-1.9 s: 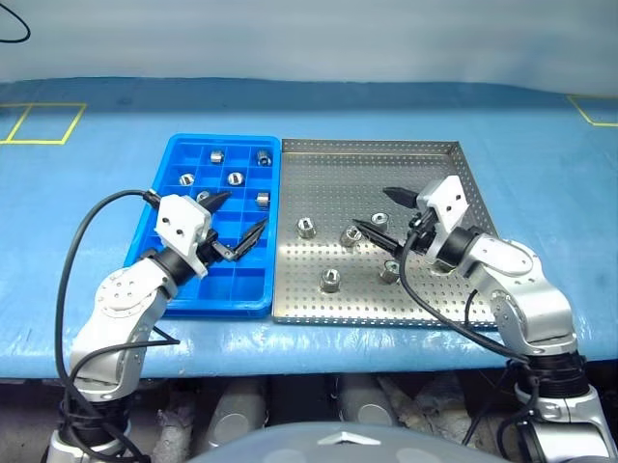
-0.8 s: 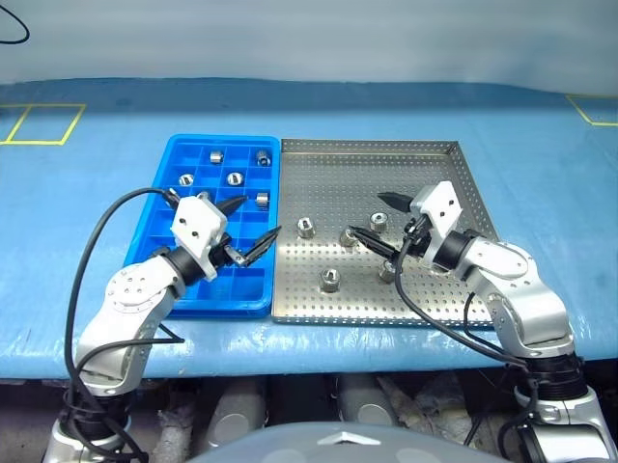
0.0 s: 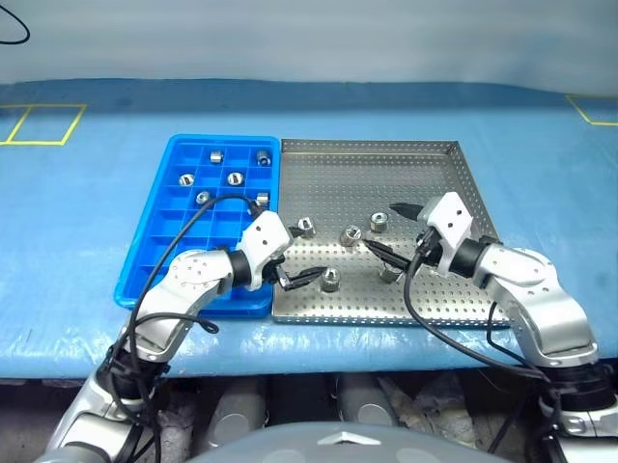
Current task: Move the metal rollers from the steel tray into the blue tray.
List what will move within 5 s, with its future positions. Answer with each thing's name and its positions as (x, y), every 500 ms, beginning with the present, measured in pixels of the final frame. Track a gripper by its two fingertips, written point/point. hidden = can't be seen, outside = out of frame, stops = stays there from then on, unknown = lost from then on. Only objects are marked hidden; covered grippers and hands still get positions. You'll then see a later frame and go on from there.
metal roller: (330, 280) (322, 278) (318, 277) (315, 274) (291, 251) (217, 223) (187, 213) (182, 210) (177, 216) (172, 221) (167, 224)
metal roller: (306, 228) (296, 227) (291, 227) (291, 227) hidden (308, 227) (314, 227) (316, 228) (310, 227) (304, 227) (299, 227)
metal roller: (351, 235) (341, 233) (336, 232) (336, 232) (338, 233) (350, 235) hidden hidden hidden (348, 234) (345, 233)
metal roller: (379, 222) (368, 219) (362, 217) (362, 217) (362, 217) hidden hidden hidden hidden (375, 221) (372, 220)
metal roller: (389, 271) (382, 267) (378, 264) (378, 264) (379, 265) (389, 271) (396, 275) (399, 277) hidden hidden hidden
left gripper: (305, 231)/(327, 268) (316, 255)/(334, 285) (321, 262)/(334, 287) (319, 265)/(329, 280) (296, 242)/(307, 257) (220, 212)/(233, 227) (191, 203)/(203, 213) (200, 199)/(214, 210) (242, 203)/(255, 218) (284, 206)/(296, 226) (299, 212)/(305, 231)
right gripper: (389, 205)/(362, 240) (382, 225)/(360, 266) (374, 233)/(354, 274) (372, 243)/(355, 284) (359, 240)/(343, 281) (317, 216)/(303, 263) (301, 211)/(289, 259) (305, 210)/(292, 258) (325, 209)/(309, 254) (345, 209)/(325, 250) (354, 208)/(331, 248)

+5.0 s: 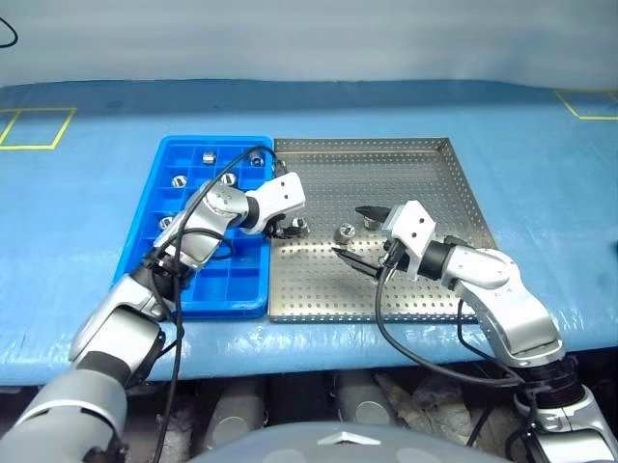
metal roller: (167, 224) (157, 229) (148, 233) (148, 233) hidden hidden (187, 214) (185, 214) (188, 214) (176, 220) (156, 230)
metal roller: (299, 227) (292, 227) (283, 229) (282, 213) (253, 209) (198, 233) (167, 268) (152, 269) (164, 273) (159, 280) (142, 294)
metal roller: (345, 233) (337, 231) (329, 231) (329, 231) (331, 231) hidden hidden (359, 239) (361, 240) (352, 238) (336, 234)
metal roller: (372, 220) (363, 217) (354, 215) (354, 215) (357, 215) hidden hidden hidden hidden hidden hidden
metal roller: hidden (378, 264) (370, 260) (370, 260) hidden hidden (397, 277) (397, 277) (398, 278) (391, 273) (377, 266)
left gripper: (299, 212)/(305, 231) (295, 216)/(301, 231) (289, 221)/(296, 235) (289, 206)/(298, 222) (259, 201)/(271, 218) (206, 223)/(220, 238) (172, 257)/(188, 269) (157, 258)/(173, 268) (165, 221)/(198, 242) (219, 196)/(249, 221) (265, 204)/(287, 230)
right gripper: (354, 208)/(331, 248) (353, 210)/(328, 249) (351, 208)/(327, 246) (351, 207)/(326, 244) (337, 210)/(315, 251) (314, 217)/(297, 262) (307, 220)/(294, 266) (314, 221)/(299, 266) (318, 217)/(302, 261) (333, 214)/(314, 256) (349, 216)/(326, 256)

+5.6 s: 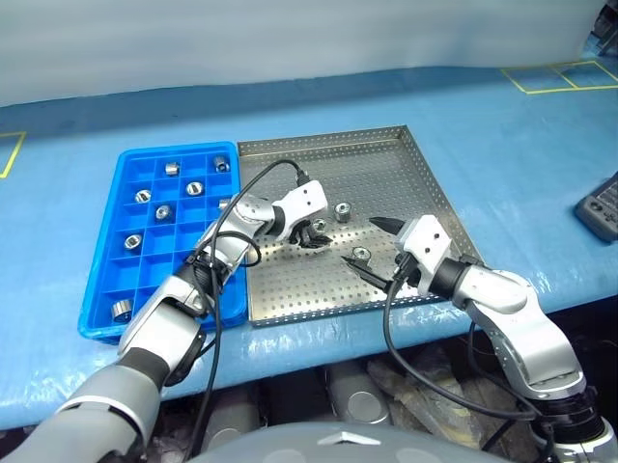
metal roller: (132, 242) (132, 242) (132, 242) hidden hidden hidden hidden hidden (182, 216) (176, 220) (169, 223)
metal roller: (122, 311) (122, 311) (122, 311) hidden hidden hidden hidden (165, 277) hidden hidden hidden
metal roller: (318, 229) (318, 229) (301, 223) (259, 208) (220, 214) (208, 234) (200, 241) (200, 247) hidden hidden hidden
metal roller: (342, 212) (342, 212) (345, 213) (352, 214) hidden hidden hidden hidden hidden (380, 221) (376, 220)
metal roller: (360, 258) (360, 258) (362, 258) (368, 259) hidden hidden hidden (396, 276) (396, 274) (391, 269) (388, 268)
left gripper: (320, 212)/(332, 240) (320, 218)/(329, 239) (304, 214)/(312, 232) (261, 198)/(273, 215) (221, 204)/(232, 221) (211, 225)/(221, 239) (203, 231)/(214, 246) (201, 218)/(226, 238) (267, 206)/(295, 242) (296, 215)/(320, 256) (300, 216)/(323, 257)
right gripper: (369, 219)/(341, 257) (365, 224)/(339, 261) (360, 227)/(336, 263) (348, 227)/(327, 264) (341, 225)/(322, 264) (334, 225)/(317, 264) (333, 224)/(316, 264) (333, 221)/(315, 261) (360, 211)/(339, 248) (392, 232)/(367, 264) (390, 214)/(361, 227)

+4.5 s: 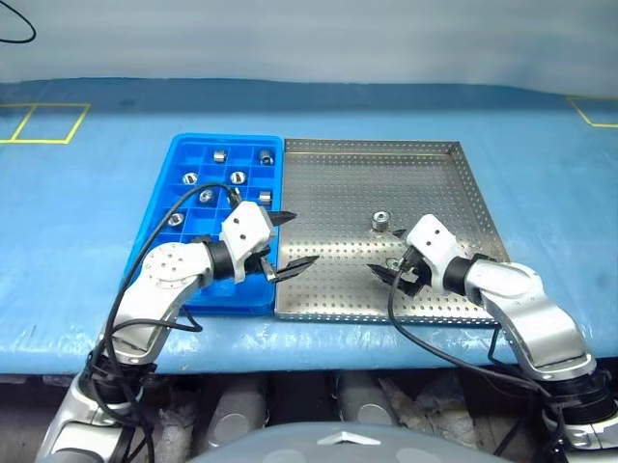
metal roller: (176, 220) (169, 223) (172, 222) (171, 222) (172, 221) (178, 218) (190, 212) (192, 210) (191, 210) (182, 215) (169, 221)
metal roller: hidden hidden hidden hidden (189, 252) (194, 251) (204, 246) (205, 245) (204, 245) hidden hidden
metal roller: (380, 221) (376, 220) (378, 221) (377, 220) (365, 215) (310, 199) (252, 209) (234, 212) (239, 211) (234, 220) (228, 223)
left gripper: (296, 215)/(320, 256) (300, 216)/(323, 257) (298, 218)/(321, 258) (298, 217)/(321, 258) (279, 222)/(304, 260) (197, 229)/(234, 260) (192, 236)/(232, 264) (180, 237)/(222, 262) (178, 238)/(220, 262) (226, 227)/(261, 257) (286, 214)/(312, 253)
right gripper: (392, 232)/(367, 264) (390, 214)/(361, 227) (385, 213)/(358, 228) (383, 213)/(367, 224) (370, 208)/(354, 220) (316, 189)/(296, 205) (258, 200)/(243, 219) (240, 203)/(226, 222) (243, 200)/(231, 219) (299, 208)/(283, 231) (365, 223)/(350, 248)

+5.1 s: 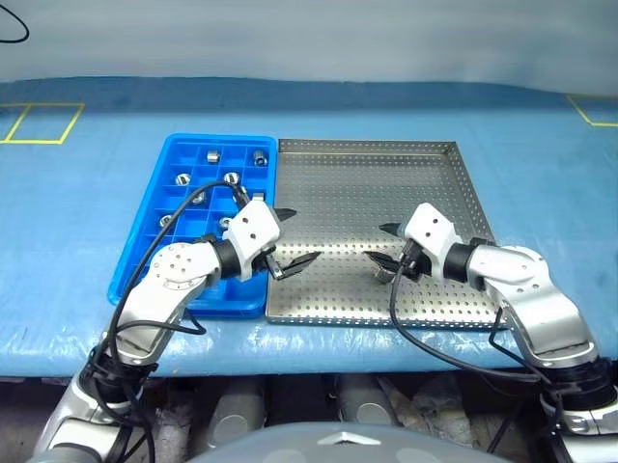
metal roller: (167, 222) (166, 222) (167, 223) (168, 222) (171, 220) (181, 216) (187, 213) (192, 210) (193, 210) (192, 210) (184, 214)
metal roller: (227, 224) (225, 224) (226, 224) (227, 223) (230, 222) (239, 220) (244, 219) (249, 218) hidden hidden (249, 218)
metal roller: (384, 272) (384, 271) (385, 269) (377, 261) (336, 230) (288, 229) (254, 248) (219, 267) (219, 272) (227, 275) (220, 277)
left gripper: (297, 211)/(322, 252) (302, 217)/(325, 257) (304, 219)/(326, 260) (294, 224)/(317, 264) (237, 233)/(267, 271) (198, 243)/(234, 273) (180, 253)/(221, 280) (163, 263)/(208, 286) (163, 261)/(209, 285) (176, 250)/(221, 278) (238, 219)/(273, 253)
right gripper: (379, 227)/(363, 252) (383, 240)/(369, 262) (386, 250)/(371, 268) (380, 251)/(365, 267) (338, 219)/(326, 239) (290, 217)/(279, 240) (256, 236)/(246, 260) (221, 256)/(212, 280) (218, 251)/(209, 281) (233, 231)/(223, 267) (325, 196)/(305, 226)

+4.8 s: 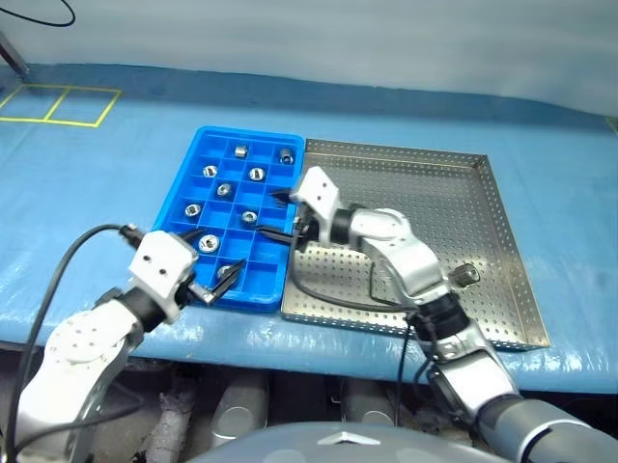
metal roller: (193, 209) (170, 221) (155, 229) (149, 232) (150, 232) (152, 231) (155, 230) (155, 230) (165, 224) (192, 212) (196, 209)
metal roller: hidden hidden hidden hidden (136, 294) (138, 293) (140, 292) (139, 291) hidden (176, 267) hidden
metal roller: (209, 243) hidden hidden hidden hidden hidden hidden hidden (189, 254) (209, 245) (213, 243)
metal roller: (249, 218) hidden (210, 230) (211, 229) (211, 229) (213, 229) (216, 228) (215, 228) (224, 225) (249, 218) (252, 217)
metal roller: (226, 273) (211, 284) hidden hidden hidden hidden hidden hidden (210, 283) (227, 276) (229, 273)
metal roller: (464, 276) (441, 265) (430, 253) (425, 248) (427, 250) (427, 248) (428, 248) (409, 229) (334, 218) (270, 231) (267, 234)
left gripper: (205, 229)/(245, 259) (287, 204)/(314, 244) (296, 210)/(321, 251) (299, 215)/(323, 256) (298, 217)/(322, 257) (297, 218)/(322, 258) (296, 219)/(320, 259) (294, 220)/(317, 260) (232, 245)/(262, 283) (191, 264)/(230, 295) (191, 257)/(232, 288)
right gripper: (269, 193)/(255, 229) (409, 202)/(380, 223) (429, 228)/(404, 239) (436, 240)/(412, 250) (435, 239)/(410, 247) (432, 238)/(412, 247) (432, 238)/(414, 247) (412, 217)/(393, 227) (330, 205)/(316, 220) (265, 217)/(257, 236) (263, 222)/(256, 240)

